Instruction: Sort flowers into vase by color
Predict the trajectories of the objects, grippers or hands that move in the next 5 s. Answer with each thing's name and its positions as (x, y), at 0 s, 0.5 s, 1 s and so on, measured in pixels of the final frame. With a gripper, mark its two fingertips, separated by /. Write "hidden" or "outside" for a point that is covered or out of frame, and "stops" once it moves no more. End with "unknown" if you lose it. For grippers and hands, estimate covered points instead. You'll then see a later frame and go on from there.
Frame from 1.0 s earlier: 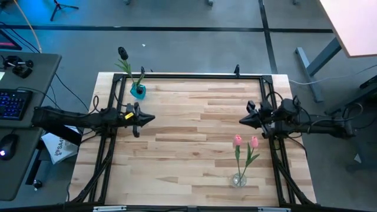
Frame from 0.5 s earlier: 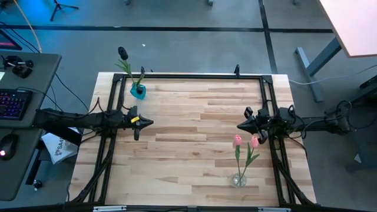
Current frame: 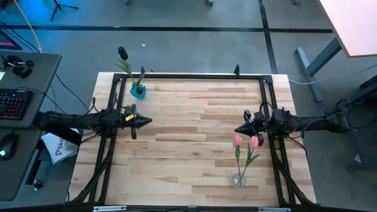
robot's left gripper: (152, 120)/(152, 120) (147, 115)/(147, 115) (147, 115)/(147, 115) (147, 115)/(147, 115) (147, 112)/(147, 112) (148, 126)/(148, 126) stops

